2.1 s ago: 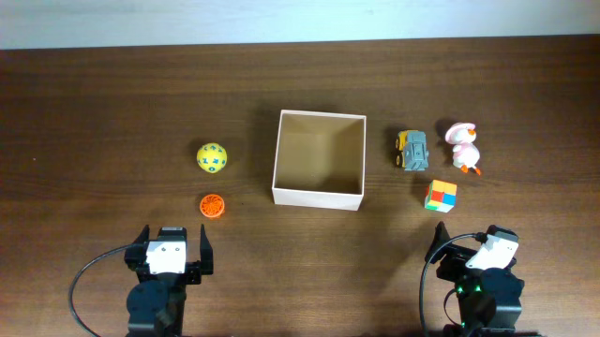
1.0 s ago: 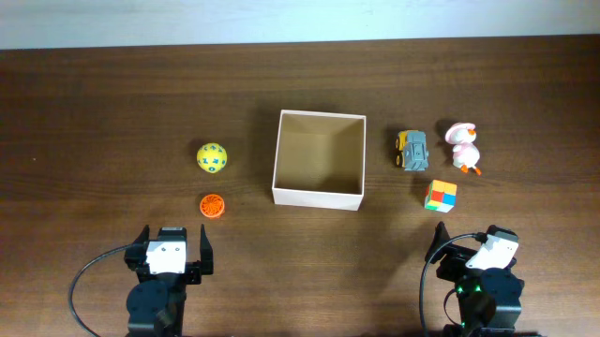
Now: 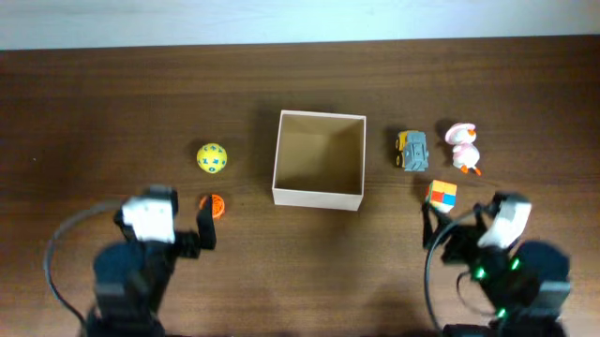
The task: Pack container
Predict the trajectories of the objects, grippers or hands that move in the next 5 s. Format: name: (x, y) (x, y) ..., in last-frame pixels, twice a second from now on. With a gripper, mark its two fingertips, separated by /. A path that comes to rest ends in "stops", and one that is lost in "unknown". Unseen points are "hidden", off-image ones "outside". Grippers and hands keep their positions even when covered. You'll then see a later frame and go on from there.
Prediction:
grey and yellow toy truck: (412, 150) (412, 150) (412, 150) (412, 150) (412, 152) (388, 101) (370, 120) (352, 139) (337, 154) stops
robot's left gripper: (153, 188)/(207, 192) (162, 138)/(212, 138) (159, 149)/(205, 146) stops
robot's right gripper: (428, 200)/(472, 204) (427, 123)/(474, 133) (406, 141)/(442, 150) (394, 154)/(427, 156) (403, 157)/(423, 158) (376, 115)/(396, 114) (324, 148)/(342, 149) (329, 154)/(356, 154) (336, 121)/(369, 120) (453, 88)/(507, 99) (451, 133)/(487, 140)

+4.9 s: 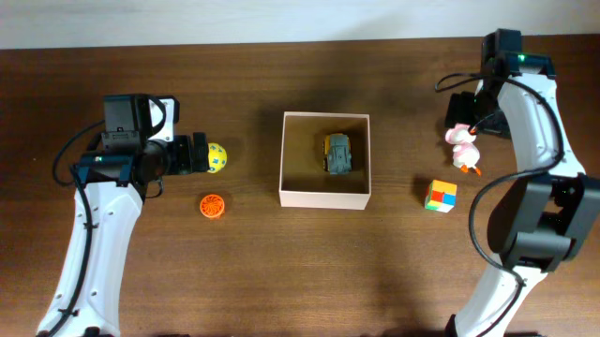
pink and white toy duck: (463, 147) (462, 149) (459, 143) (383, 110) (302, 153) (299, 161) stops
multicoloured puzzle cube: (441, 196) (441, 196) (441, 196) (441, 196) (441, 196) (441, 196) (441, 196) (440, 196) (437, 196) (420, 152) (362, 159)
robot's right gripper: (453, 127)/(493, 135) (445, 156)/(466, 160) (455, 144)/(458, 145) (378, 122)/(378, 122) (305, 159)/(306, 159) (296, 159)/(322, 154) (457, 120)/(502, 133) (431, 182)/(468, 193) (427, 195)/(446, 200) (419, 163)/(439, 166) (341, 148)/(362, 146)

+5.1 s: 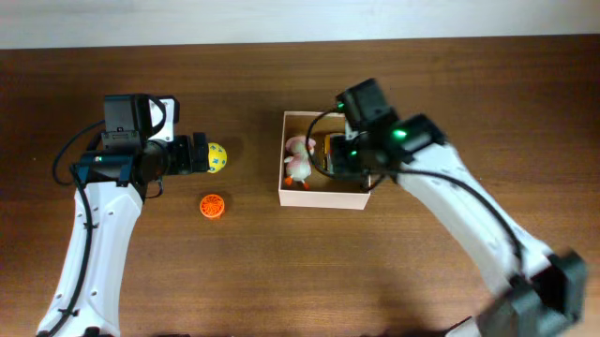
multicoloured puzzle cube: (349, 163) (346, 172) (343, 181) stops
yellow ball with blue marks: (212, 157) (212, 157) (212, 157) (212, 157) (212, 157) (222, 154) (247, 144) (273, 135) (302, 155) (315, 181) (316, 184)
robot's left gripper: (160, 153)/(206, 149) (160, 153)/(206, 149) (160, 153)/(206, 149) (173, 140)/(217, 138) (191, 136)/(232, 136) (192, 153)/(225, 153) (201, 152)/(215, 152) (260, 118)/(276, 123) (298, 154)/(318, 162) (283, 152)/(324, 167) (216, 129)/(262, 134)
robot's right gripper: (335, 159)/(355, 157) (332, 181)/(354, 181) (331, 152)/(373, 152) (451, 126)/(502, 149) (467, 126)/(516, 153) stops

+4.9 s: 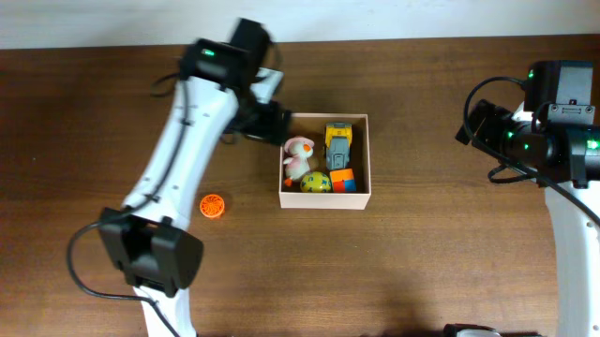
orange plastic disc: (212, 206) (212, 206) (215, 207) (217, 208) (214, 210) (251, 127) (319, 149) (320, 162) stops
robot's left gripper: (237, 130)/(283, 139) (197, 173)/(238, 172) (207, 207)/(239, 203) (202, 215)/(232, 211) (205, 214)/(226, 211) (250, 123)/(273, 124) (309, 145)/(330, 150) (284, 119)/(331, 129) (156, 81)/(222, 78) (146, 81)/(213, 76) (146, 82)/(213, 76)
robot's right gripper: (467, 127)/(515, 154) (467, 127)/(515, 154) (467, 127)/(515, 154) (467, 127)/(515, 154) (467, 127)/(515, 154) (467, 127)/(515, 154) (467, 127)/(515, 154) (467, 127)/(515, 154) (467, 127)/(515, 154) (466, 127)/(515, 154) (506, 146)/(563, 175)

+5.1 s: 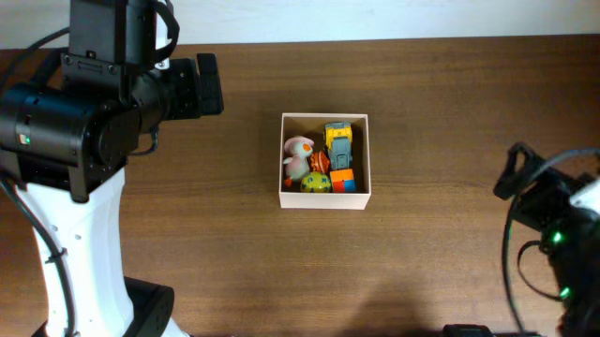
robot's left gripper: (146, 82)/(213, 76) (146, 82)/(213, 76) (146, 82)/(213, 76) (146, 82)/(213, 76) (144, 81)/(212, 75) (119, 67)/(188, 62) (128, 163)/(184, 158) (146, 208)/(197, 205) (156, 217)/(206, 216) stops
robot's right gripper: (517, 146)/(575, 173) (433, 221)/(484, 221) (421, 230)/(468, 229) stops

